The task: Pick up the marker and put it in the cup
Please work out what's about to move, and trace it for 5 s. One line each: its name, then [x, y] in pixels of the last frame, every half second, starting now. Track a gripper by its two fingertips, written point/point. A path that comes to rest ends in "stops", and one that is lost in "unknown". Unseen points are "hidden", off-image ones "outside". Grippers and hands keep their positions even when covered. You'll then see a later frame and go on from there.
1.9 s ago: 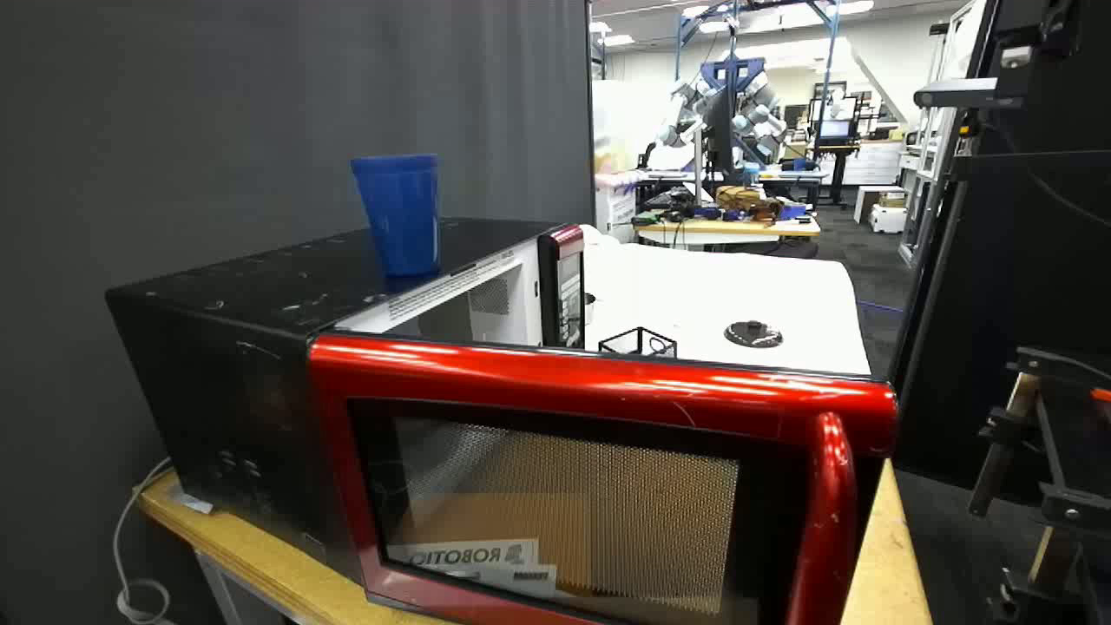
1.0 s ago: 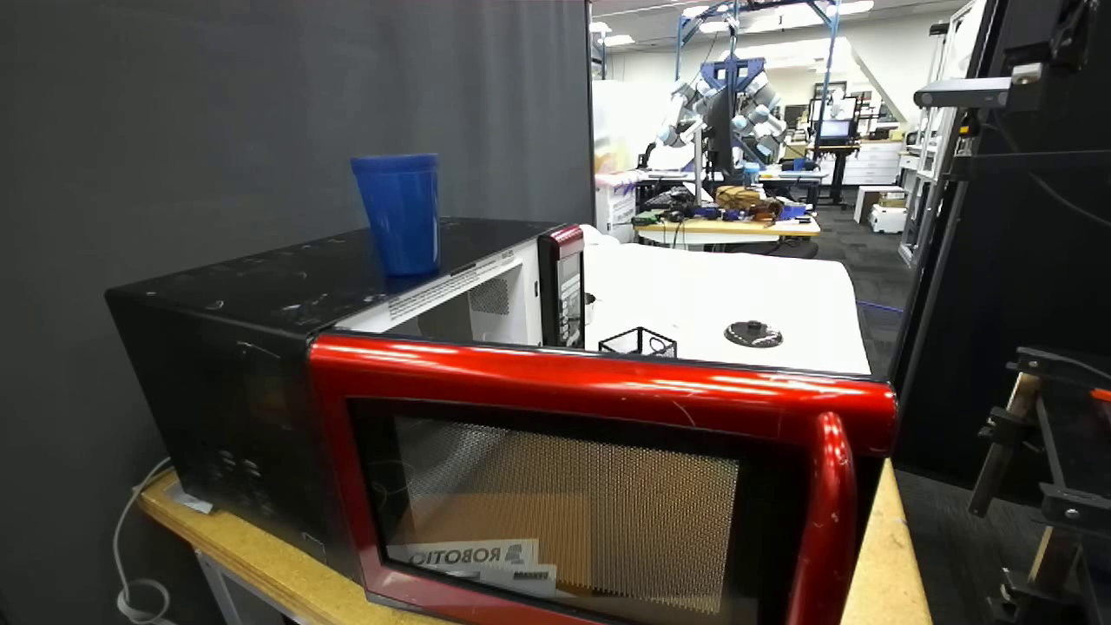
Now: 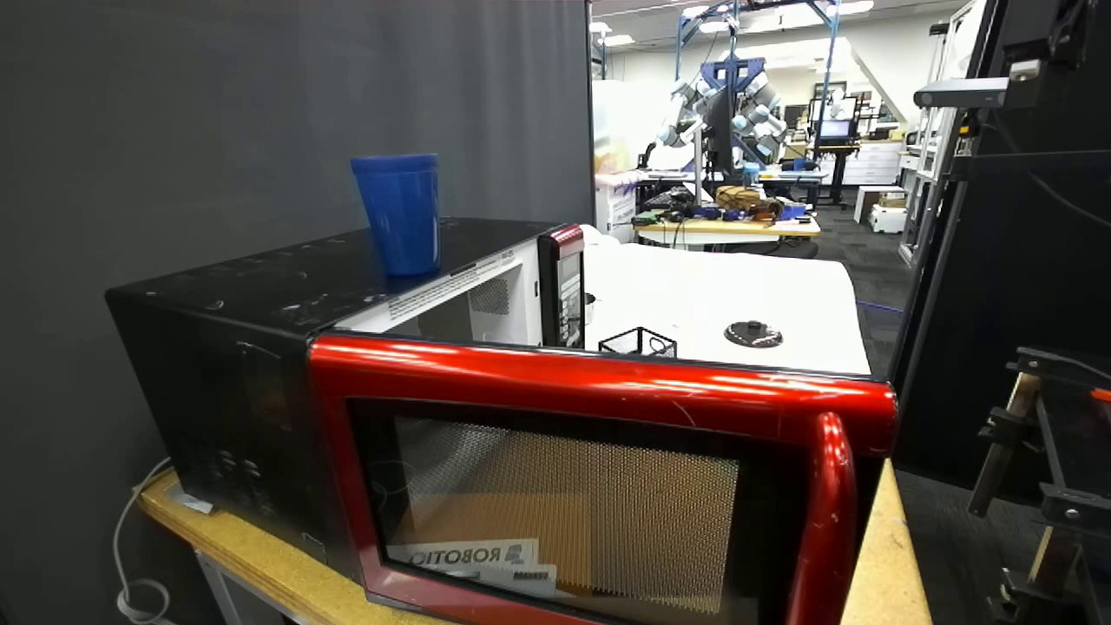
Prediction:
gripper: [1042, 112]/[1021, 108] [1002, 158]/[1014, 165] [910, 226]/[948, 239] [858, 293]/[914, 311] [846, 308]/[906, 324] [846, 309]/[907, 324] [844, 319]/[900, 334] [835, 359]/[888, 377] [819, 382]/[864, 406] [815, 408]/[858, 436] [819, 414]/[846, 433]

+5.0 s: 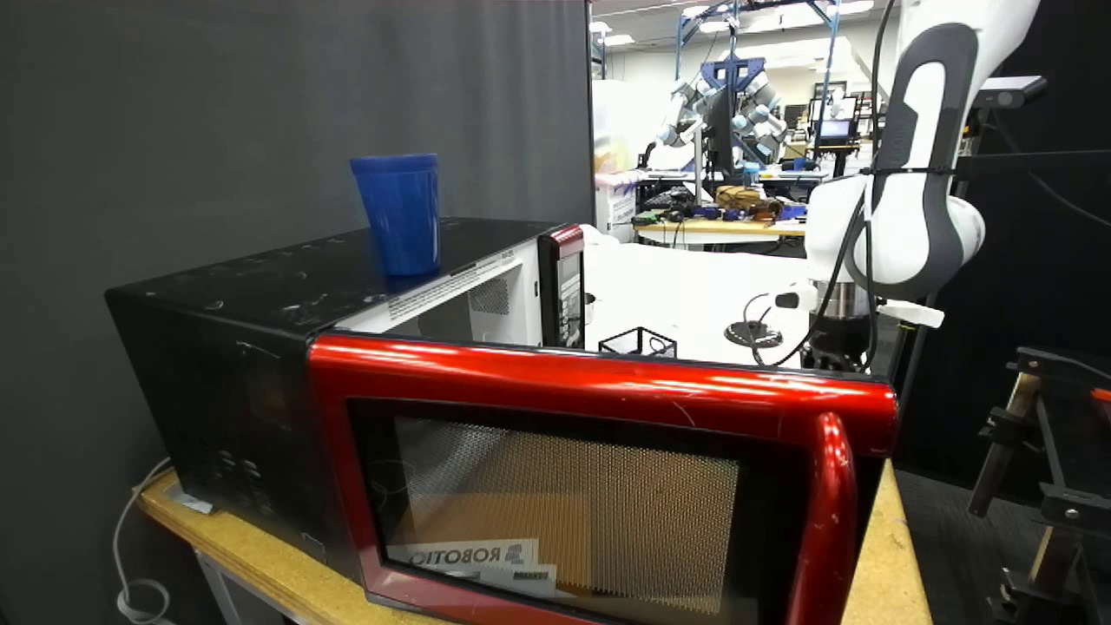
red and white marker: hidden hidden hidden [811, 370] [781, 309] [765, 246] [774, 227] [774, 226] [758, 214] [711, 153] [641, 108]
gripper: [819, 414]/[846, 433] [821, 420]/[830, 426] [828, 413]/[837, 418] [823, 371]/[833, 374] [791, 316]/[802, 319] [775, 262]/[786, 265] [784, 246]/[797, 248] [786, 248]/[799, 250] [765, 237]/[776, 239] [716, 187]/[725, 189] [652, 131]/[662, 133]

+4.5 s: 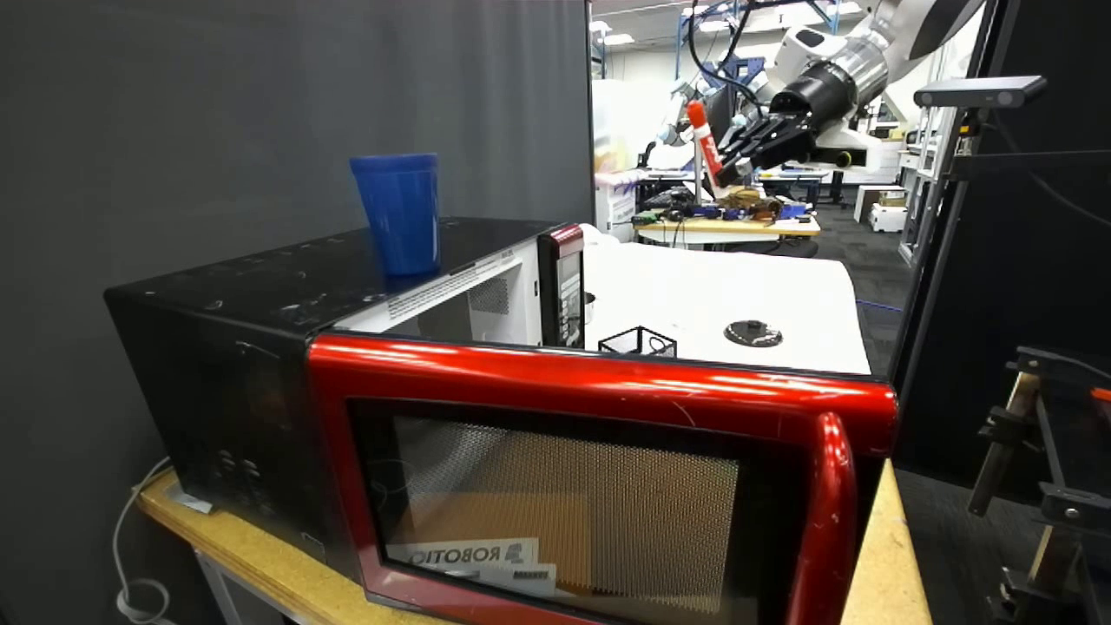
red and white marker: [708, 149] [636, 105] [564, 60] [492, 64] [449, 46] [439, 38] [440, 39] [441, 40] [435, 29] [410, 49] [398, 63]
gripper: [713, 185]/[722, 187] [647, 126]/[657, 128] [568, 94]/[577, 95] [493, 116]/[497, 116] [447, 92]/[450, 92] [443, 87]/[446, 87] [445, 91]/[449, 90] [445, 91]/[449, 90] [439, 82]/[443, 82] [417, 97]/[419, 97] [394, 114]/[393, 113]

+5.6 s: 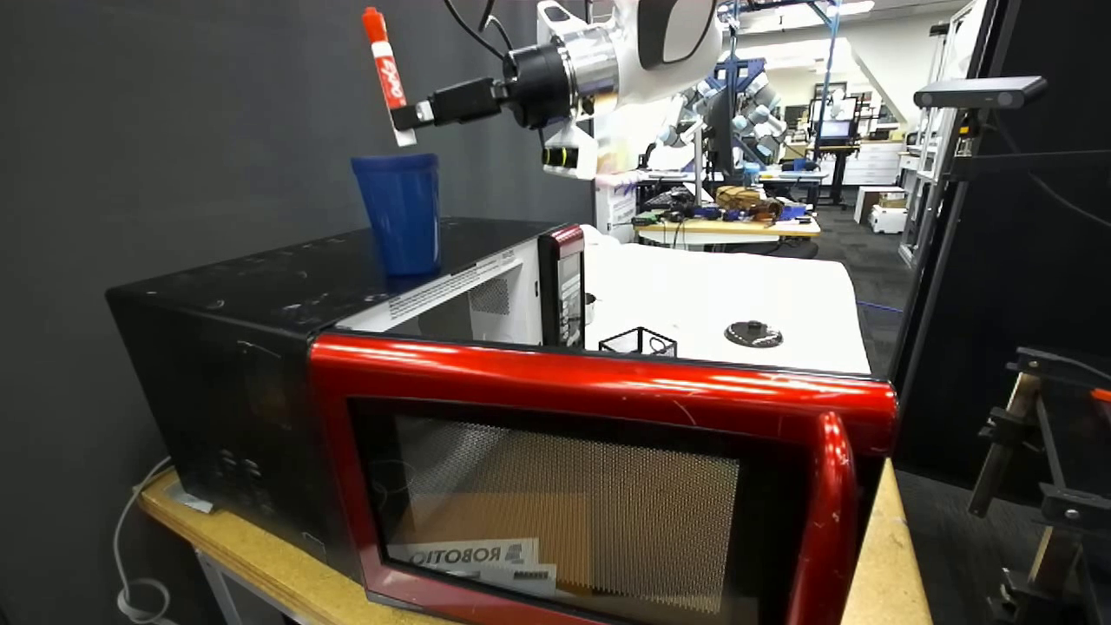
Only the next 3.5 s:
red and white marker: [389, 76] [390, 125] [391, 173] [392, 212] stops
gripper: [397, 127]/[396, 126] [404, 148]/[404, 148] [413, 140]/[414, 138] [415, 71]/[417, 60] [463, 56]/[473, 46] [527, 2]/outside [590, 33]/[610, 24] [624, 55]/[647, 47]

